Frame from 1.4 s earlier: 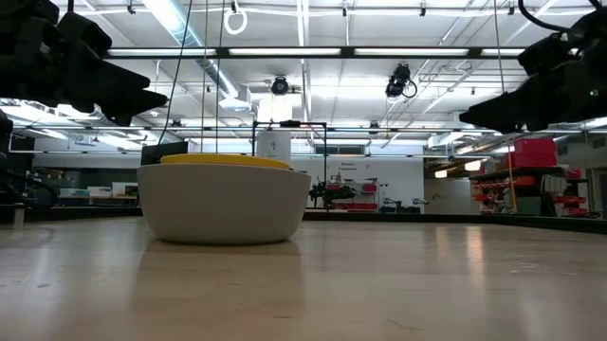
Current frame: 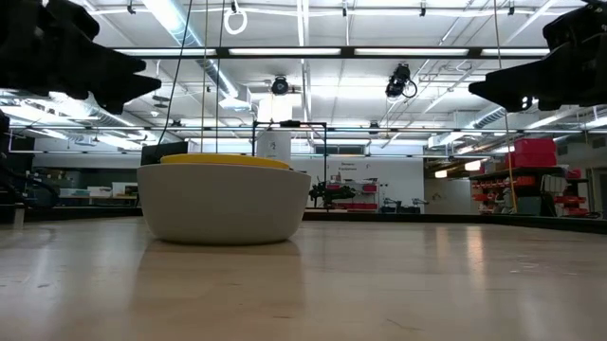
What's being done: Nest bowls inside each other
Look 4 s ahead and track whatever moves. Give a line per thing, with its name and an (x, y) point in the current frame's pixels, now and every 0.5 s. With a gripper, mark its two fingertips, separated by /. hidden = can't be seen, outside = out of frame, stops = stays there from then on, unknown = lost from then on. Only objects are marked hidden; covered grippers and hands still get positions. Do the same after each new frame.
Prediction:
robot's left gripper: (159, 86)/(145, 70) (150, 77)/(124, 57) (150, 80)/(124, 60) stops

